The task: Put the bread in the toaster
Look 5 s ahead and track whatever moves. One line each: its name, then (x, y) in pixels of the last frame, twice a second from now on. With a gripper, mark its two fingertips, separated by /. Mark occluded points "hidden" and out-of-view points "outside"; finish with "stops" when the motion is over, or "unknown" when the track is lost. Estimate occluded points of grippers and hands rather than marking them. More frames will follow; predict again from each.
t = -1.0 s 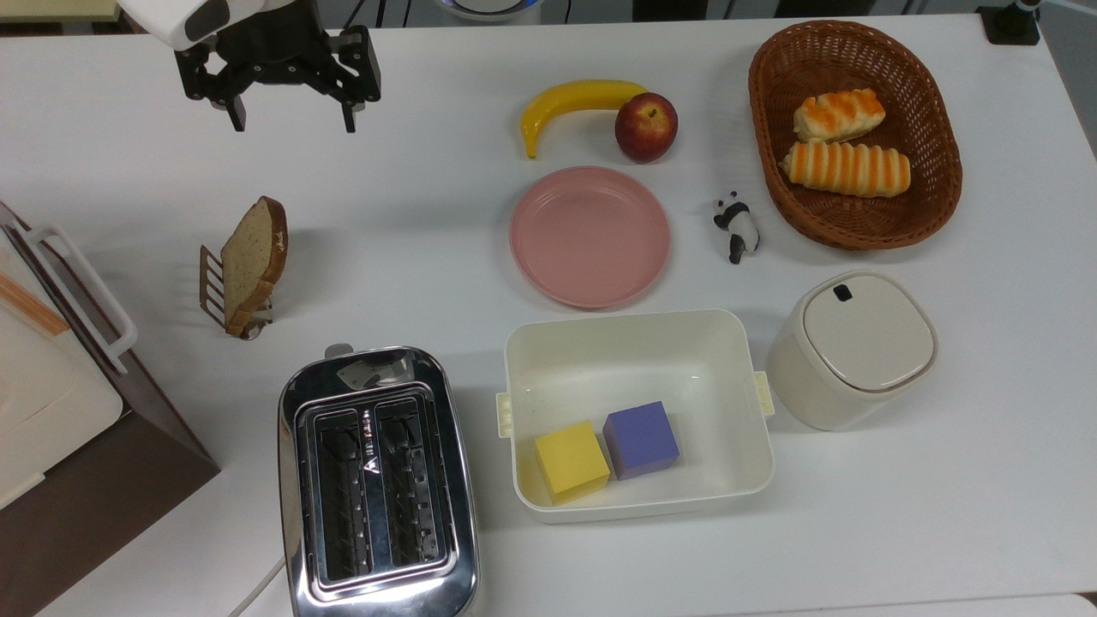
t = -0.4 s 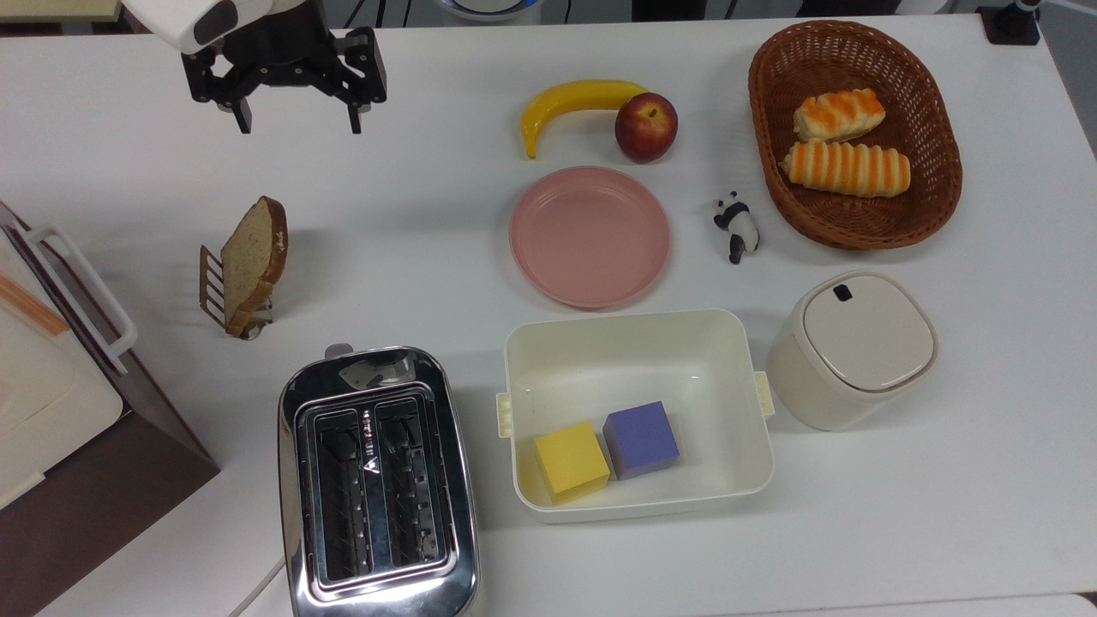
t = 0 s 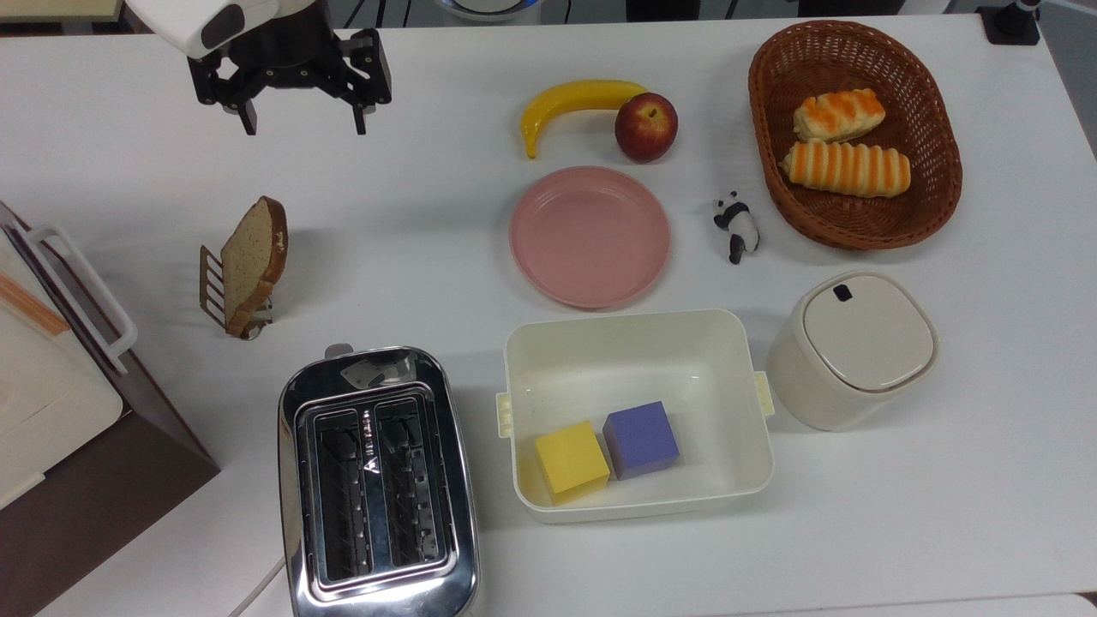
slice of bread: (254, 266) (254, 266) (254, 266) (254, 266) (254, 266) (254, 266) (252, 267) (241, 268) (230, 265) (207, 261) (219, 313)
gripper: (257, 126)/(357, 126) (258, 127)/(358, 127) (244, 128)/(342, 130) (224, 154)/(316, 159) (225, 188)/(315, 193) (216, 205)/(299, 211) (232, 215)/(289, 216) (254, 217)/(267, 217) (234, 209)/(247, 210) (202, 191)/(217, 192) (235, 234)/(250, 235)

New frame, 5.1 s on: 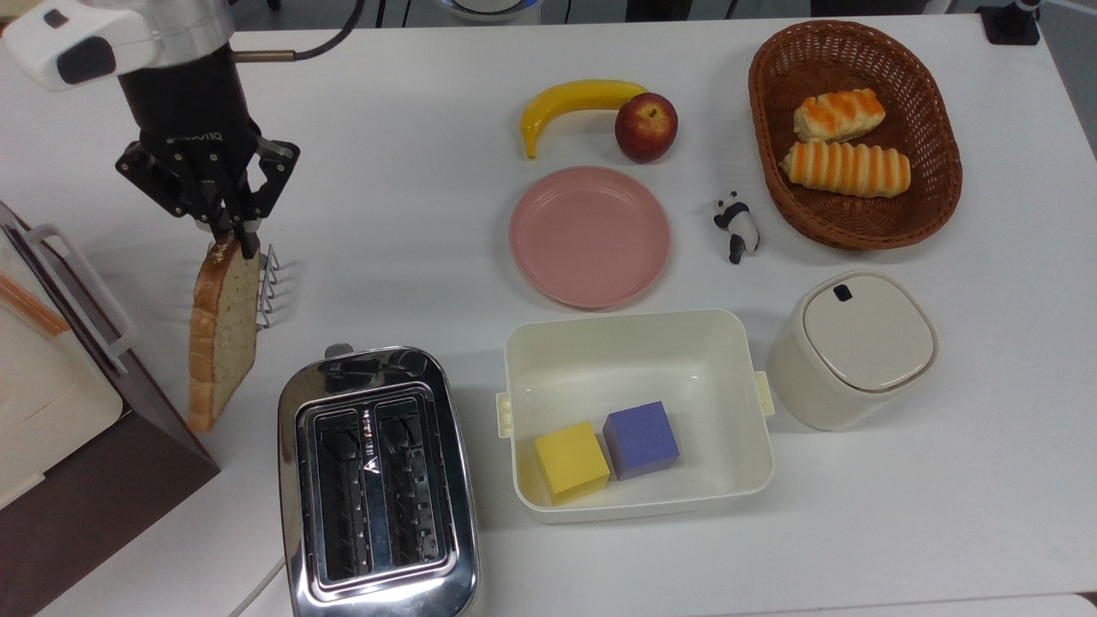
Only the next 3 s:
slice of bread: (225, 329) (266, 389) (317, 426) (323, 437) (322, 469) (331, 500) (331, 500)
gripper: (233, 249)/(249, 249) (263, 301)/(279, 300) (337, 352)/(352, 351) (333, 354)/(355, 352) (301, 349)/(363, 343) (280, 339)/(353, 333) (247, 210)/(350, 201)

